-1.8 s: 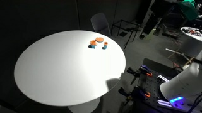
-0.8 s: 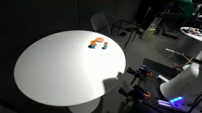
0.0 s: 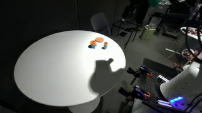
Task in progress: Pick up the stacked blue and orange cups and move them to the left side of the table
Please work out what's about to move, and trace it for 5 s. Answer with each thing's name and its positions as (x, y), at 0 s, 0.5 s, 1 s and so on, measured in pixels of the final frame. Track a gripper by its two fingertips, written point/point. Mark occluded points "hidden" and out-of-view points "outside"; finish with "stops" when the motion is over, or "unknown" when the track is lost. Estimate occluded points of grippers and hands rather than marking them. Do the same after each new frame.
gripper: (129, 20)/(123, 24) (126, 21)/(119, 25) (125, 24)/(118, 28) (124, 26)/(118, 30) (122, 26)/(115, 30) (117, 29)/(111, 32) (112, 32)/(107, 36) (110, 37)/(105, 40) (112, 41)/(106, 44) (111, 41)/(106, 45) (110, 42)/(105, 45)

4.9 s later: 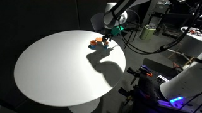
stacked blue and orange cups: (106, 45) (106, 45) (106, 45) (106, 45) (105, 45) (104, 44) (103, 47) (102, 55) (101, 58) (101, 58) (100, 60)
gripper: (110, 42)/(105, 45) (110, 42)/(105, 45) (109, 43)/(104, 46) (107, 44)/(105, 46) (105, 38)/(102, 40) (104, 39)/(102, 41) (104, 46)/(103, 50) (104, 55)/(103, 59) (102, 57)/(102, 61) stops

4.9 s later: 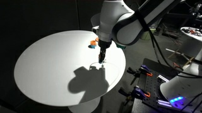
stacked blue and orange cups: (101, 59) (94, 66) (90, 70) (89, 72) (88, 73) (88, 73) stops
gripper: (102, 57)/(101, 61) (95, 64)/(94, 69) (91, 68)/(90, 73) (90, 70)/(88, 75) (89, 70)/(87, 75) (89, 69)/(86, 75) (89, 66)/(85, 76) (86, 64)/(81, 75) (91, 58)/(85, 69) (103, 53)/(97, 64) (111, 51)/(106, 61)

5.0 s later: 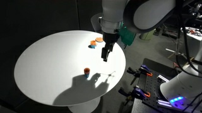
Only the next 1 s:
gripper: (111, 51)/(106, 61) (116, 44)/(112, 52) (118, 41)/(113, 47)

